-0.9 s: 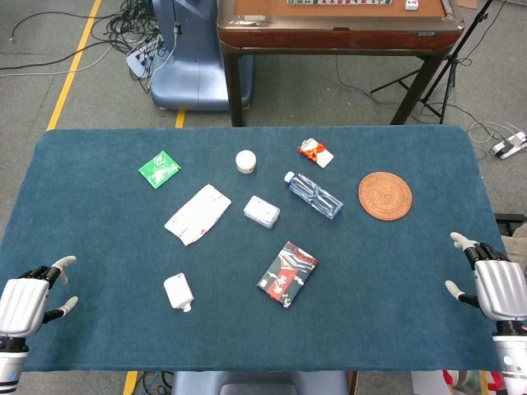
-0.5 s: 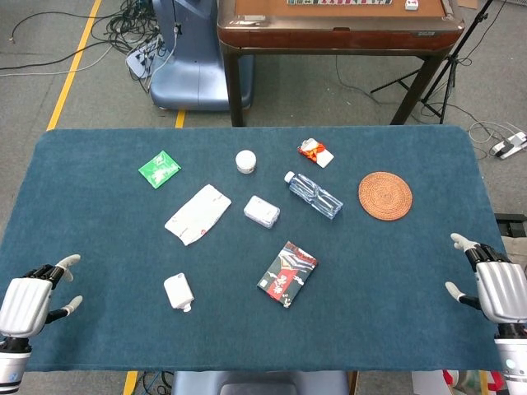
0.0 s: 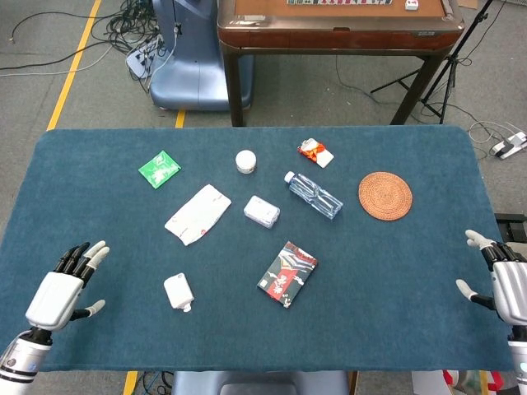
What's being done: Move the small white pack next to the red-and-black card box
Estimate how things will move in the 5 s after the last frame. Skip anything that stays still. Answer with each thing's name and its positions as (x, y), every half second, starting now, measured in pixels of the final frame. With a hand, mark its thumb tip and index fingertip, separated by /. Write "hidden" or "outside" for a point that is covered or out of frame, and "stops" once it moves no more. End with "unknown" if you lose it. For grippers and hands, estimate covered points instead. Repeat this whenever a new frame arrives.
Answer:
small white pack: (179, 292) (179, 292) (179, 292) (179, 292) (179, 292) (182, 290) (191, 286) (199, 282) (204, 275) (209, 267) (214, 260)
left robot hand: (103, 302)/(108, 249) (119, 301)/(130, 249) (137, 300)/(151, 249) (153, 299)/(169, 249) (161, 299)/(178, 250) (171, 298)/(189, 249) (181, 293)/(200, 245) (191, 291)/(210, 243) (197, 284)/(216, 236) (200, 274)/(219, 227) (206, 266)/(226, 219)
right robot hand: (458, 281)/(467, 232) (464, 278)/(474, 229) (467, 277)/(479, 228) (471, 277)/(483, 227) (472, 277)/(486, 227) (475, 277)/(490, 227) (479, 276)/(494, 226) stops

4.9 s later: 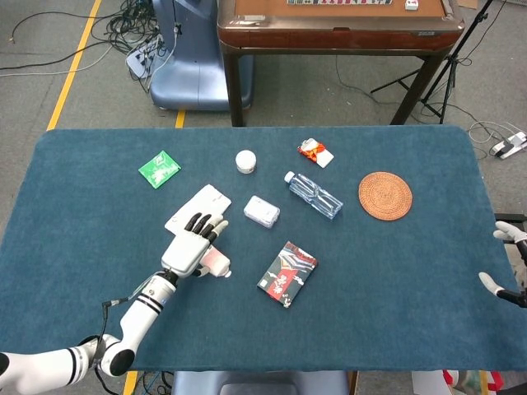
small white pack: (214, 261) (214, 258) (214, 258) (214, 258) (231, 259) (240, 263) (240, 263) (242, 261) (249, 253) stops
left robot hand: (207, 269)/(226, 222) (203, 256)/(222, 207) (202, 261)/(219, 212) (201, 261)/(218, 213) (218, 258)/(237, 213) (226, 265)/(246, 221) (226, 271)/(247, 225) (234, 267)/(254, 221) (243, 262)/(260, 215) (216, 262)/(232, 214) (140, 273)/(148, 219)
right robot hand: (480, 274)/(497, 223) (482, 273)/(497, 222) (482, 272)/(498, 222) (483, 272)/(499, 221) (485, 272)/(503, 221) (487, 272)/(507, 220) (486, 272)/(504, 221) (487, 272)/(507, 220) (488, 270)/(507, 219) (485, 271)/(503, 220) (476, 274)/(491, 223)

